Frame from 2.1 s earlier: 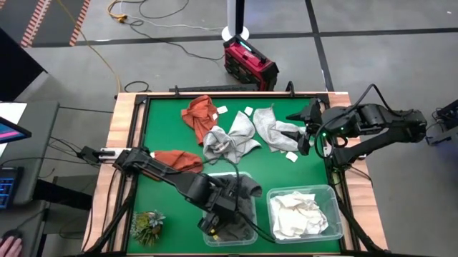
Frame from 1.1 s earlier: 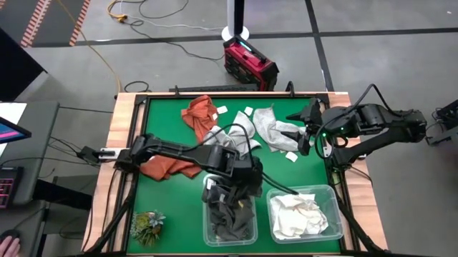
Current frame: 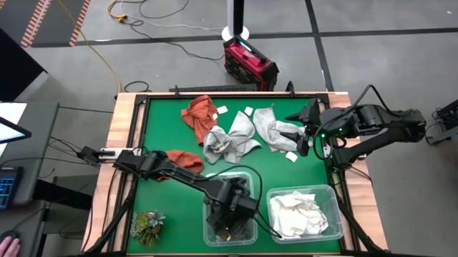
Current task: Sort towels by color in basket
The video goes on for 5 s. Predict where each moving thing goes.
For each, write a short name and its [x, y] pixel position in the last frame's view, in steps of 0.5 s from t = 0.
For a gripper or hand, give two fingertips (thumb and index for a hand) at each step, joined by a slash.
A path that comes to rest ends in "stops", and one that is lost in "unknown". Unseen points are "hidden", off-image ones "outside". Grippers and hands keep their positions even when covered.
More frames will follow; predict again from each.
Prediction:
robot's left gripper: [230, 212]/[230, 212] [234, 206]/[229, 213] [227, 196]/[221, 208] [251, 193]/[246, 204] [252, 191]/[250, 197] [250, 195]/[250, 195] [204, 196]/[204, 196] [193, 191]/[193, 192] [204, 200]/[199, 209] [220, 207]/[217, 211] [233, 207]/[233, 207]

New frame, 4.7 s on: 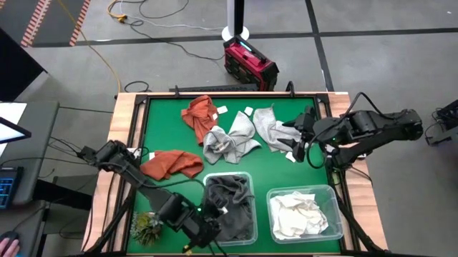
robot's left gripper: [223, 213]/[222, 215] [235, 207]/[234, 207] [237, 206]/[232, 214] [230, 201]/[222, 212] [233, 204]/[226, 215] [233, 202]/[227, 213] [240, 204]/[233, 214] [244, 202]/[237, 213] [239, 204]/[233, 214] stops

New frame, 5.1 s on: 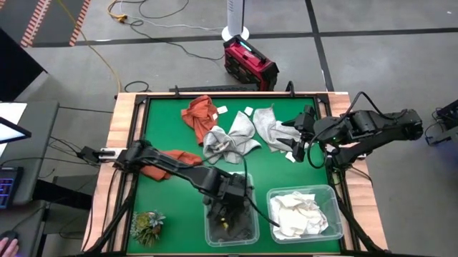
robot's left gripper: [236, 201]/[230, 211] [248, 194]/[241, 204] [244, 195]/[238, 205] [249, 198]/[242, 209] [222, 190]/[216, 202] [212, 191]/[205, 202] [210, 195]/[205, 203] [213, 200]/[213, 200] [224, 206]/[224, 206] [228, 205]/[226, 208] [232, 199]/[224, 210]

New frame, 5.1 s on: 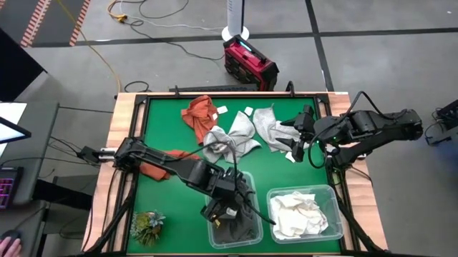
orange towel: [200, 117] [200, 117] [200, 117] [200, 117] [200, 117] [200, 117] [200, 117] [201, 118] [200, 121] [198, 124] [196, 128]
human hand: [1, 244]/[10, 237] [1, 244]/[10, 237] [1, 244]/[10, 237] [1, 244]/[10, 237] [1, 244]/[10, 237] [1, 244]/[9, 237] [1, 244]/[8, 237] [1, 244]/[8, 237] [1, 247]/[9, 241] [1, 250]/[10, 246] [1, 253]/[11, 250]
robot's left gripper: [235, 195]/[227, 207] [242, 203]/[234, 215] [250, 196]/[243, 209] [239, 197]/[234, 208] [242, 182]/[235, 196] [215, 135]/[214, 147] [201, 106]/[203, 117] [200, 113]/[200, 122] [206, 103]/[206, 104] [208, 88]/[208, 88] [194, 85]/[194, 85]
robot's right gripper: [275, 139]/[280, 124] [275, 139]/[280, 124] [275, 139]/[280, 124] [275, 139]/[280, 124] [276, 140]/[280, 125] [273, 149]/[277, 134] [274, 154]/[277, 138] [271, 155]/[275, 139] [270, 155]/[274, 139] [269, 150]/[274, 135] [269, 150]/[274, 134]

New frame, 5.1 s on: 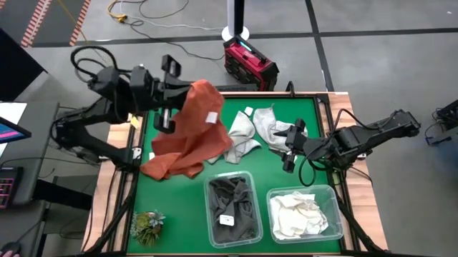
orange towel: [196, 128] [230, 173] [241, 196] [236, 204] [236, 207] [238, 210] [239, 210] [233, 211] stops
robot's left gripper: [200, 86]/[200, 86] [225, 145]/[225, 145] [244, 186]/[244, 186] [227, 159]/[227, 159] [222, 164]/[222, 164] [229, 205]/[229, 205] [242, 208]/[242, 208] [232, 212]/[232, 212] [234, 210]/[232, 213] [236, 205]/[231, 211] [236, 202]/[229, 209]

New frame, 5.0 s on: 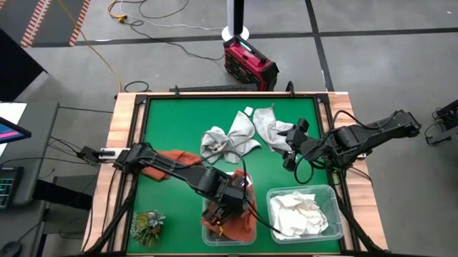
robot's left gripper: [236, 202]/[229, 209] [250, 205]/[244, 213] [235, 207]/[229, 213] [239, 201]/[234, 208] [224, 202]/[219, 210] [223, 196]/[219, 203] [238, 187]/[234, 196] [236, 191]/[233, 198] [243, 194]/[238, 201] [242, 220]/[235, 227] [236, 223]/[230, 230]

